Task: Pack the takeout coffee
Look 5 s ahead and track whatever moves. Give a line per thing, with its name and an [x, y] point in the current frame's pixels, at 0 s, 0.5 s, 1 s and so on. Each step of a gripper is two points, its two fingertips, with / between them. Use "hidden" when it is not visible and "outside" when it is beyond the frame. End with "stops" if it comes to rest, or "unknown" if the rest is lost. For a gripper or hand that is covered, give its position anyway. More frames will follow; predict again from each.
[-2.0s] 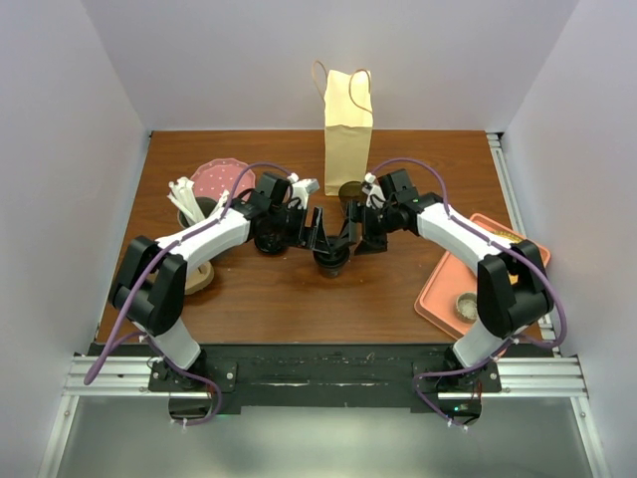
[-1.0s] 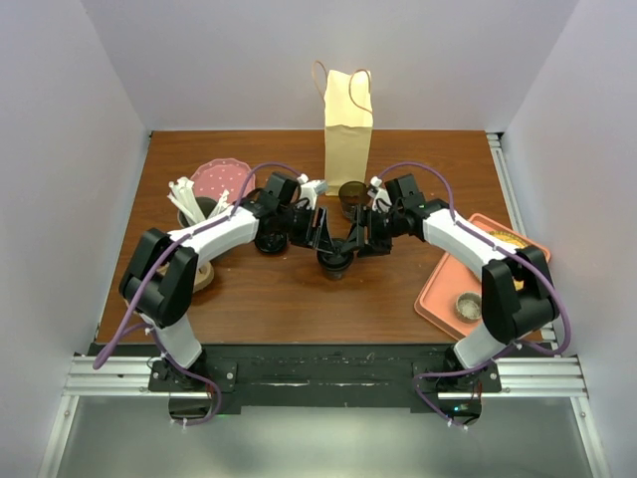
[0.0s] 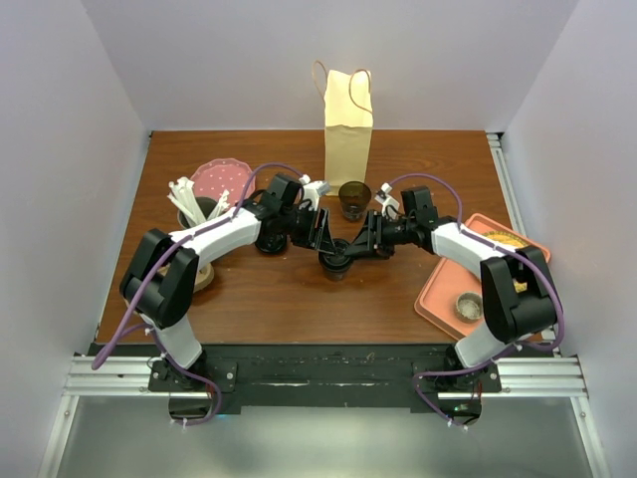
black lidded coffee cup: [335, 259] [336, 259] [337, 259] [338, 259] [339, 258] [338, 262] [337, 269] stops
robot's left gripper: [322, 249]/[333, 251] [323, 249]/[333, 252] [323, 249]/[334, 252] [325, 249]/[335, 252] [327, 248]/[337, 251] [323, 254]/[334, 256] [319, 262]/[335, 263] [317, 262]/[335, 262] [312, 258]/[328, 258] [309, 262]/[321, 263] [308, 265]/[318, 266]
robot's right gripper: [347, 253]/[355, 257] [352, 247]/[361, 251] [353, 245]/[360, 248] [355, 249]/[357, 249] [358, 249]/[359, 250] [358, 241]/[367, 245] [344, 256]/[360, 260] [341, 263]/[359, 266] [339, 269]/[355, 272] [339, 269]/[351, 271] [339, 271]/[349, 272]

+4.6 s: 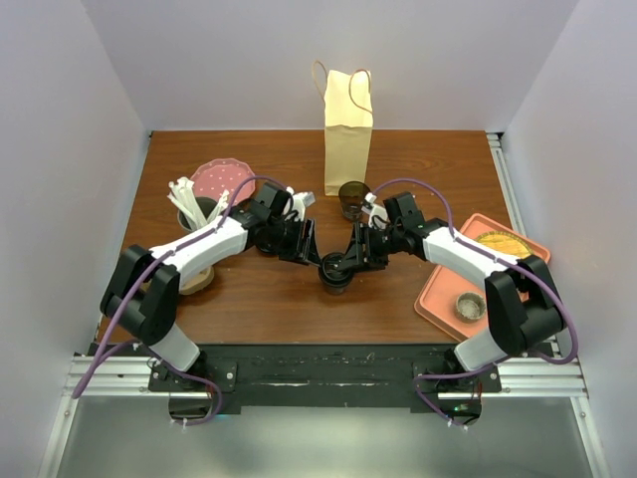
black lidded coffee cup: [335, 272] [335, 272] [336, 269] [336, 270] [336, 270] [336, 270] [336, 270] [350, 266] [394, 243] [401, 240] [403, 241]
robot's left gripper: [309, 263]/[320, 264] [308, 265]/[318, 266] [305, 257]/[321, 259] [289, 233]/[319, 237] [235, 236]/[271, 235] [235, 239]/[271, 238] [235, 239]/[271, 238] [236, 239]/[271, 239] [238, 235]/[273, 235] stops
robot's right gripper: [340, 269]/[351, 271] [340, 271]/[349, 272] [338, 256]/[355, 258] [336, 246]/[360, 244] [320, 265]/[352, 258] [320, 266]/[352, 257] [326, 266]/[351, 258] [344, 260]/[368, 254] [393, 235]/[416, 237] [387, 222]/[417, 222] [389, 227]/[419, 225]

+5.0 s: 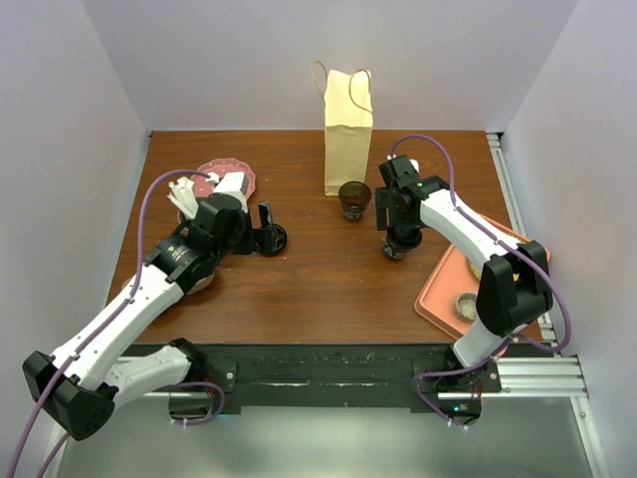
black lidded coffee cup: [402, 241] [415, 245] [409, 250] [407, 248] [410, 256] [420, 249] [430, 232] [436, 230] [431, 239] [427, 249] [427, 255]
robot's left gripper: [239, 234]/[275, 234] [241, 234]/[277, 234] [242, 233]/[277, 233] [248, 231]/[284, 233] [253, 233]/[288, 236] [253, 232]/[289, 235] [249, 227]/[285, 229] [219, 207]/[259, 205] [221, 208]/[262, 206] [220, 208]/[261, 207] [220, 201]/[262, 200]
robot's right gripper: [388, 227]/[419, 225] [400, 228]/[427, 226] [403, 231]/[429, 230] [407, 229]/[431, 228] [409, 236]/[416, 234] [418, 231]/[424, 230] [428, 207]/[435, 205] [434, 204]/[439, 201] [426, 216]/[431, 213] [415, 223]/[428, 218] [402, 216]/[419, 211]

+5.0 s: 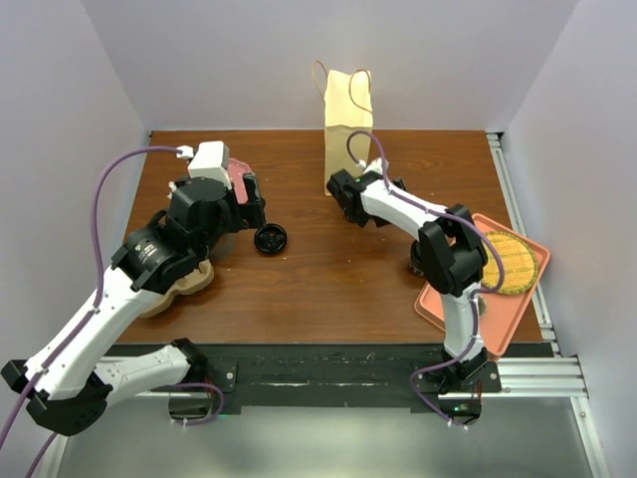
paper bag with handles: [347, 132] [347, 132] [347, 132] [347, 132] [343, 126] [330, 99] [310, 126] [305, 193] [316, 249] [325, 256] [343, 262]
robot's left gripper: [220, 201]/[262, 200] [247, 186]/[288, 185] [250, 182]/[291, 182] [248, 180]/[289, 182] [247, 180]/[287, 181] [238, 176]/[280, 177] [221, 161]/[265, 157] [220, 172]/[264, 169] [239, 187]/[281, 187] [258, 193]/[297, 197] [256, 195]/[295, 199]
robot's right gripper: [402, 216]/[419, 211] [387, 97]/[411, 100] [360, 113]/[380, 114] [367, 116]/[377, 116] [369, 117]/[369, 117] [362, 97]/[362, 97] [354, 94]/[354, 94] [335, 203]/[335, 203] [349, 239]/[349, 239] [344, 245]/[362, 250] [314, 215]/[337, 210]

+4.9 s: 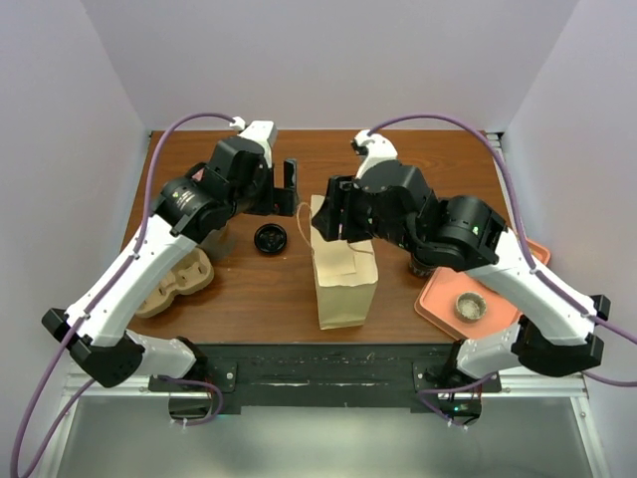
paper bag with handles: [343, 262] [343, 263] [342, 266] [342, 266] [338, 265] [336, 258] [340, 256] [334, 244] stops
robot's left gripper: [258, 195]/[297, 200] [219, 190]/[262, 187] [215, 196]/[258, 191] [214, 194]/[258, 191] [207, 190]/[252, 189] [199, 194]/[244, 191] [177, 221]/[213, 208] [159, 264]/[188, 247] [159, 280]/[186, 262] [157, 282]/[180, 264] [158, 291]/[177, 276]
robot's right gripper: [314, 218]/[337, 215] [347, 191]/[364, 180] [330, 192]/[341, 173] [334, 210]/[340, 189] [335, 203]/[336, 202] [363, 207]/[363, 207] [388, 219]/[388, 219] [380, 212]/[380, 212] [371, 212]/[385, 216] [387, 195]/[406, 197] [396, 195]/[416, 195]

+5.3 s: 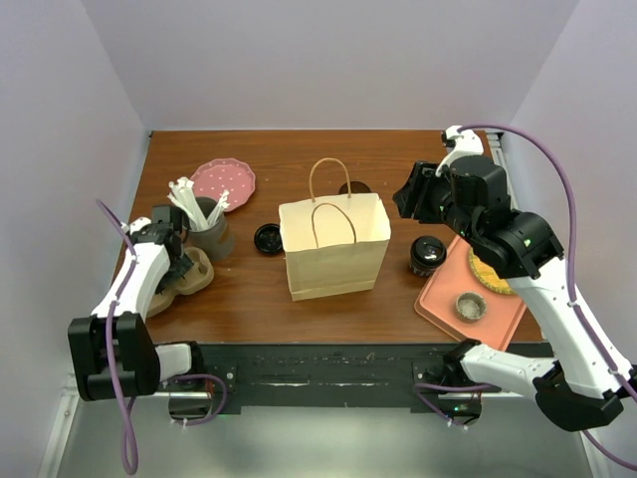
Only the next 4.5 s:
cardboard cup carrier: [171, 283] [165, 283] [156, 277] [156, 268] stops
robot's left gripper: [158, 289]/[176, 276] [155, 289]/[167, 278] [144, 280]/[153, 267] [135, 274]/[148, 259] [140, 271]/[156, 257] [146, 277]/[160, 266] [145, 277]/[158, 266] [138, 278]/[155, 265] [139, 274]/[152, 265] [137, 271]/[151, 260]
robot's right gripper: [396, 195]/[416, 195] [396, 195]/[417, 195] [397, 195]/[418, 195] [393, 195]/[413, 193] [385, 183]/[405, 181] [381, 180]/[401, 177] [378, 181]/[397, 179] [376, 182]/[396, 180] [377, 182]/[396, 180] [376, 188]/[395, 186]

